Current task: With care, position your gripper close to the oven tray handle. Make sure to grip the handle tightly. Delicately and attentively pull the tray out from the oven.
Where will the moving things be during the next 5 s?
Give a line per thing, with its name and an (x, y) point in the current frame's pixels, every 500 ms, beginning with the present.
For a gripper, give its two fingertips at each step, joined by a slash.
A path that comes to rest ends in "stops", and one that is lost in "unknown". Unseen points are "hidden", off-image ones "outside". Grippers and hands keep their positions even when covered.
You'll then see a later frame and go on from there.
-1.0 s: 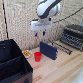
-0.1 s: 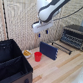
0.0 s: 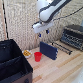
gripper: (47, 33)/(41, 36) (50, 31)/(44, 35) (53, 30)/(48, 34) (57, 28)/(52, 34) (61, 29)/(56, 35) (63, 30)/(60, 36) (66, 32)/(62, 38) (69, 34)/(65, 39) (71, 34)/(68, 39) (74, 35)/(70, 40) (74, 36)/(72, 40)

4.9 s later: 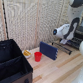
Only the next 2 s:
metal wire oven tray: (75, 39) (75, 39) (75, 39) (74, 39) (73, 40)
gripper: (74, 35)/(71, 40) (75, 38)/(74, 40) (74, 39)/(74, 39) (70, 40)/(70, 40) (68, 41)/(67, 42)

